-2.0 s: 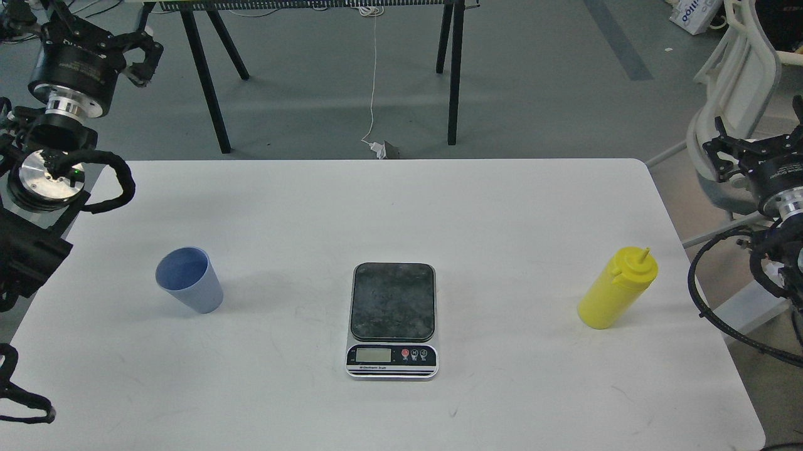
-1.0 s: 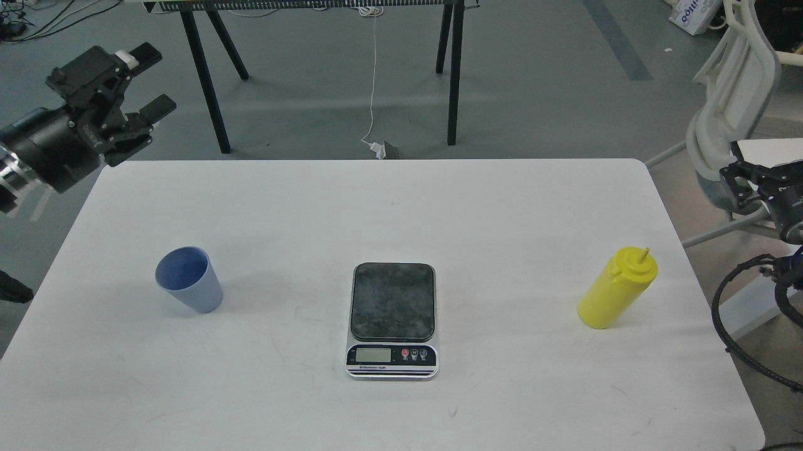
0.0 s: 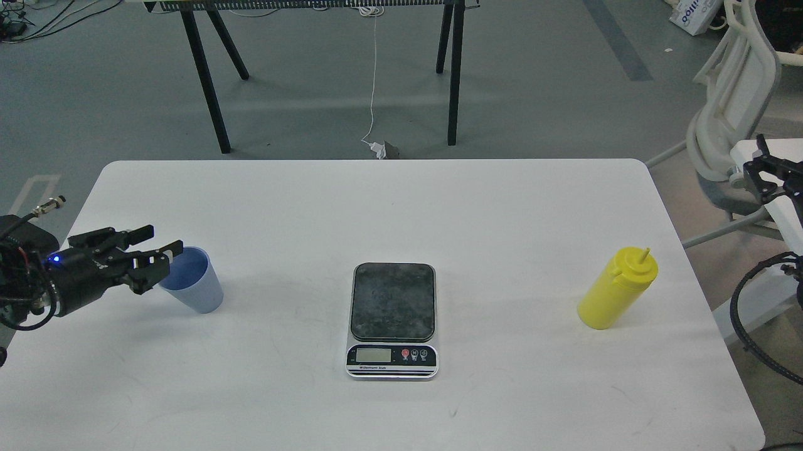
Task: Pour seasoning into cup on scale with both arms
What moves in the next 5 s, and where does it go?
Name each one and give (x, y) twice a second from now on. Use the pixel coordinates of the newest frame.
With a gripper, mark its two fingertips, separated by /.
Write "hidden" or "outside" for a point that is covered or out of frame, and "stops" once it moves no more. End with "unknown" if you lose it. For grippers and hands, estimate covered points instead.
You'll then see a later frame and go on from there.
blue plastic cup: (189, 279) (191, 278) (243, 236) (370, 260) (398, 287) (392, 282) stops
robot's left gripper: (183, 248)/(157, 234) (179, 262)/(177, 261) (213, 210)/(211, 209) (377, 234)/(376, 232) (396, 269)/(394, 265) (397, 268)/(376, 235) (375, 93)/(353, 120) outside/(227, 1) outside/(193, 23) outside/(168, 17) outside/(151, 13)
robot's right gripper: outside/(762, 138) outside/(766, 136) outside/(774, 135) outside/(795, 137) outside outside outside/(799, 239) (770, 326)/(704, 341) (684, 328)/(625, 342) (639, 299)/(585, 313) (622, 264)/(580, 274)

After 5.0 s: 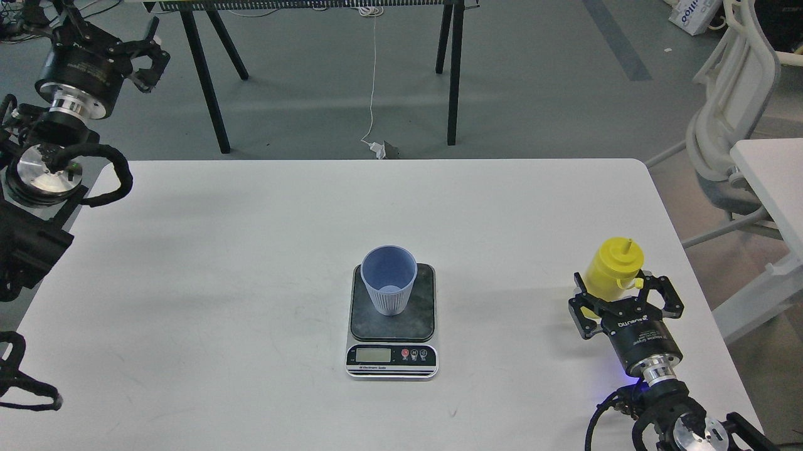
yellow squeeze bottle: (610, 277) (606, 229) (534, 171) (440, 118) (390, 137) (398, 163) (452, 118) (531, 69) (621, 135) (611, 236) (599, 266)
robot's left gripper: outside/(149, 12) outside/(139, 7) outside/(129, 1) outside/(129, 6) outside/(129, 6) outside/(118, 3) outside/(118, 3) outside/(121, 4) outside/(122, 5) outside/(132, 21) outside/(135, 19)
robot's right gripper: (620, 260)/(582, 269) (610, 210)/(587, 218) (559, 92)/(545, 114) (406, 113)/(417, 124) (375, 167)/(389, 164) (370, 201)/(384, 195) (377, 181)/(391, 178) (509, 69)/(509, 89) (628, 127)/(609, 144) (611, 228)/(591, 237) (602, 251)/(579, 259)

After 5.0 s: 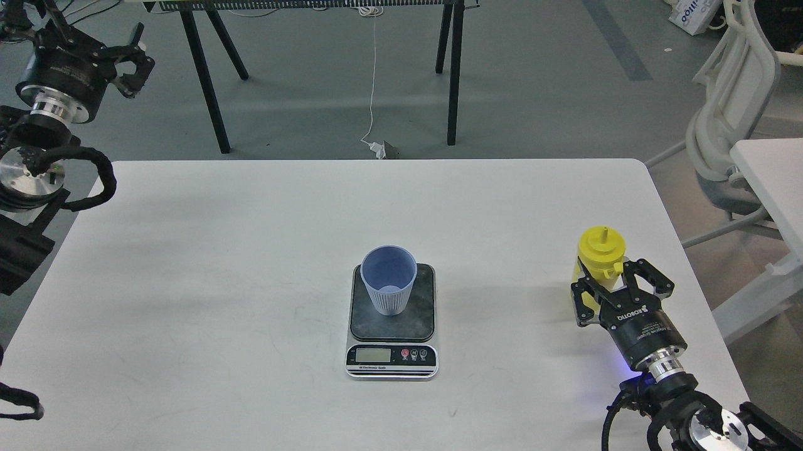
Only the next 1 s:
yellow squeeze bottle: (598, 267) (604, 293) (610, 289)
robot's right gripper: (602, 252)/(579, 260) (621, 277)/(571, 295) (670, 294)/(615, 314)

